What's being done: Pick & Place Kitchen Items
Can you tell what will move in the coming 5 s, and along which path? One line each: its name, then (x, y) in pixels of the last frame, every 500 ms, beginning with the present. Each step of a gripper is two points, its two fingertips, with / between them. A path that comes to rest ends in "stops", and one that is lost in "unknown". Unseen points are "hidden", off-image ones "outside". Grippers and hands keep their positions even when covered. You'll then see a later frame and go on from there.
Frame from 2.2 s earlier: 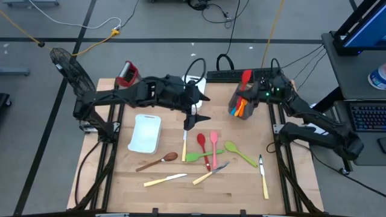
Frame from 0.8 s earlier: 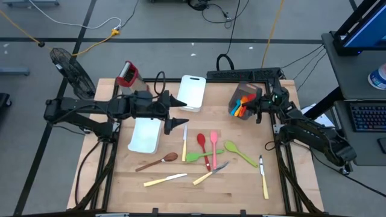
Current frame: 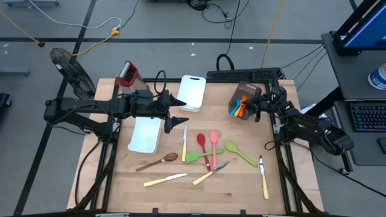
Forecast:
robot's left gripper: (187, 103)/(189, 118) (187, 103)/(189, 118) (187, 103)/(189, 118) (187, 104)/(189, 118) (187, 104)/(189, 118) (186, 105)/(190, 116) (184, 109)/(185, 122) (165, 113)/(164, 126) (156, 112)/(153, 126) (155, 120)/(149, 135) (146, 119)/(140, 134)
robot's right gripper: (241, 102)/(241, 104) (242, 96)/(241, 100) (240, 95)/(239, 100) (240, 95)/(238, 98) (239, 102)/(235, 104) (238, 100)/(235, 102) (236, 102)/(233, 102) (219, 104)/(220, 102) (216, 112)/(217, 110) (201, 120)/(203, 117) (201, 131)/(205, 128)

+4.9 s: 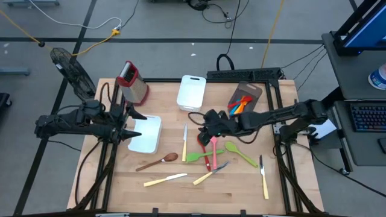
robot's right gripper: (200, 129)/(203, 125) (202, 134)/(205, 131) (198, 135)/(200, 131) (199, 139)/(201, 135) (210, 148)/(216, 145) (213, 156)/(220, 154) (211, 160)/(219, 158) (211, 159)/(219, 157) (211, 162)/(219, 161) stops

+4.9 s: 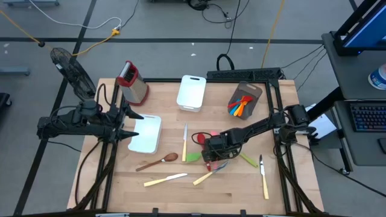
pink silicone spatula: (215, 148) (214, 147) (214, 145) (227, 135) (237, 118) (240, 105) (241, 99) (242, 98) (241, 97) (236, 100) (233, 102)
robot's right gripper: (211, 161)/(217, 160) (211, 160)/(212, 160) (214, 158)/(216, 157) (225, 147)/(227, 147) (233, 129)/(234, 130) (234, 112)/(235, 114) (231, 109)/(232, 110) (234, 104)/(234, 106) (235, 99)/(237, 102) (232, 91)/(232, 94) (229, 95)/(229, 97)

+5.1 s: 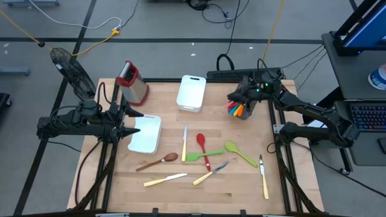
robot's right gripper: (228, 96)/(228, 98) (222, 116)/(222, 117) (221, 127)/(221, 127) (221, 143)/(221, 142) (216, 149)/(216, 147) (219, 155)/(216, 149) (218, 157)/(215, 149) (217, 155)/(215, 147) (217, 154)/(215, 146) stops

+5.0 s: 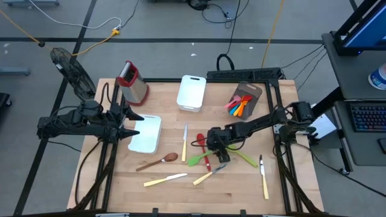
green silicone spatula: (204, 156) (203, 156) (204, 152) (205, 148) (205, 144) (209, 134) (222, 115) (241, 104) (243, 104) stops
robot's right gripper: (214, 154)/(212, 147) (213, 154)/(212, 149) (213, 153)/(213, 151) (214, 148)/(214, 147) (216, 143)/(216, 142) (220, 137)/(220, 136) (230, 126)/(231, 125) (242, 117)/(244, 117) (245, 113)/(247, 113) (247, 111)/(249, 112) (242, 109)/(243, 110)

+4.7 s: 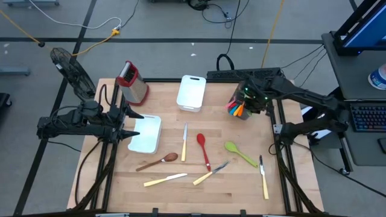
robot's right gripper: (245, 111)/(247, 112) (242, 108)/(243, 109) (241, 108)/(243, 110) (239, 110)/(242, 112) (238, 111)/(241, 113) (239, 110)/(241, 112) (241, 108)/(243, 110) (240, 113)/(242, 114) (237, 128)/(239, 128) (240, 138)/(241, 137) (239, 144)/(240, 142)

